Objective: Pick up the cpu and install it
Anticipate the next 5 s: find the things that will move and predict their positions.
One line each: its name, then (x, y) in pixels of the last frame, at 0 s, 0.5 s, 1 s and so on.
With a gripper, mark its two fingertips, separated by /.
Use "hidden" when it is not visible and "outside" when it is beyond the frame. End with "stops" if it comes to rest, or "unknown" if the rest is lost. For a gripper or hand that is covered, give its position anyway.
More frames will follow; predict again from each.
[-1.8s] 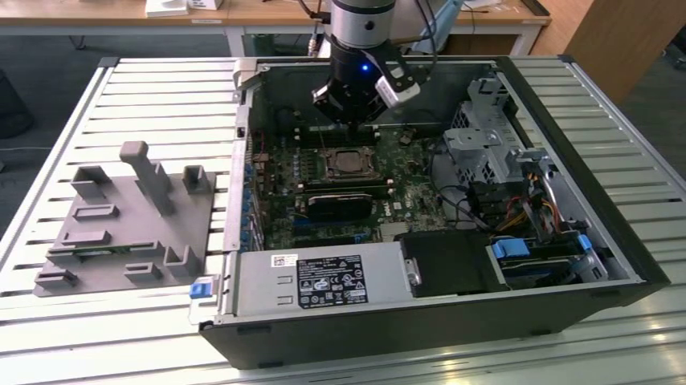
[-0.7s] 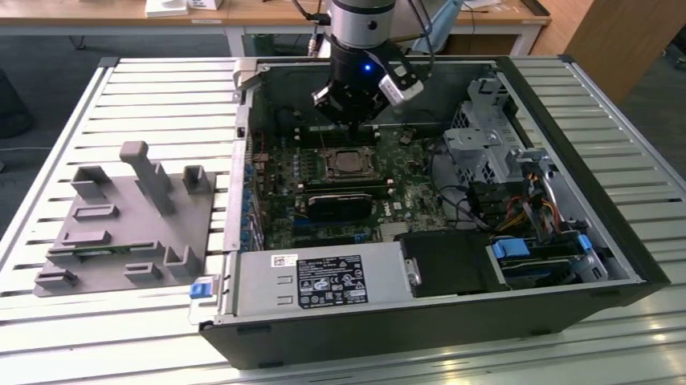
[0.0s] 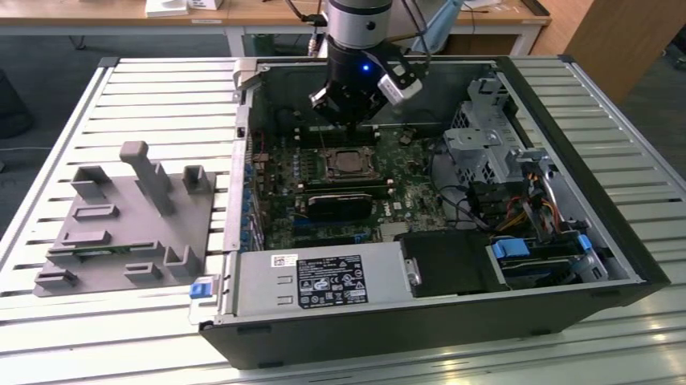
gripper: (348, 145)/(348, 145) (340, 146)/(340, 146) (332, 147)/(332, 147) (326, 147)/(326, 147) (317, 147)/(317, 147) (314, 145)/(314, 145) (314, 139)/(314, 140) (316, 138)/(315, 138) (320, 138)/(319, 138) (322, 138)/(322, 138) (326, 138)/(326, 138)

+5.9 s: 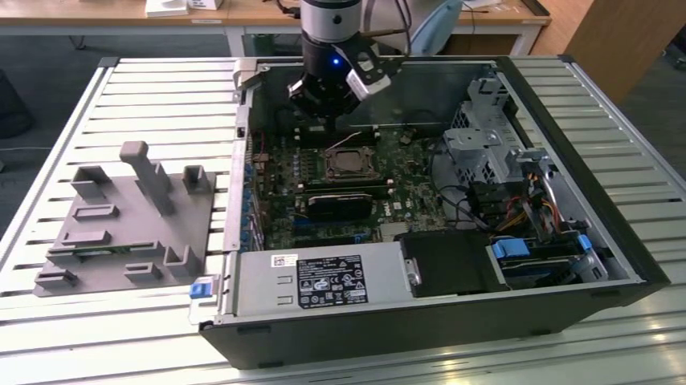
gripper: (330, 138)/(329, 138) (330, 136)/(330, 136) (331, 138)/(331, 138) (335, 139)/(335, 139) (338, 140)/(338, 140) (340, 140)/(340, 140) (342, 141)/(342, 141) (345, 141)/(344, 141) (347, 141)/(347, 141) (350, 142)/(350, 142) (353, 143)/(352, 143)

